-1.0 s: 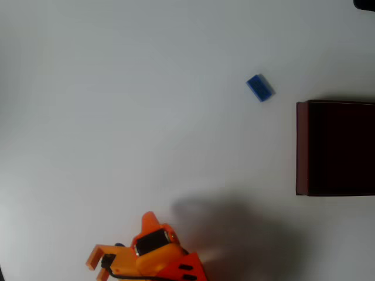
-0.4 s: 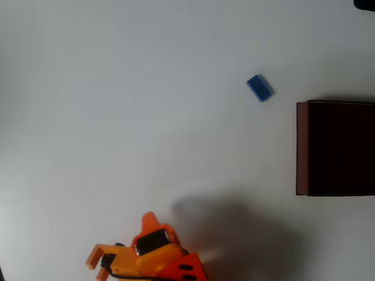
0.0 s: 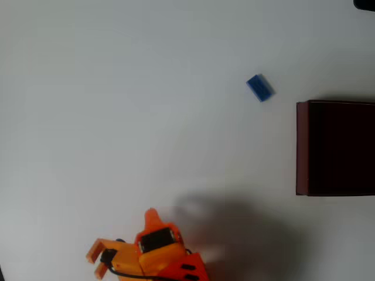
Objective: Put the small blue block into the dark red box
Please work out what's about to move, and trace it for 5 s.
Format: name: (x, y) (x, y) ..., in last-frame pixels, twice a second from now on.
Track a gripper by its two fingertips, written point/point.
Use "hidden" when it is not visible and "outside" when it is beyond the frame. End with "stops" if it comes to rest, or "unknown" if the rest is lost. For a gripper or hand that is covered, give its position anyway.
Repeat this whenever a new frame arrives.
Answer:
gripper: (155, 216)/(155, 215) (174, 197)/(178, 182) (217, 156)/(232, 137) (248, 130)/(265, 114) (254, 110)/(271, 96) (255, 105)/(273, 91) (255, 101)/(273, 88) (257, 102)/(262, 98) (296, 112)/(302, 108) (325, 153)/(331, 151) (312, 160)/(328, 151)

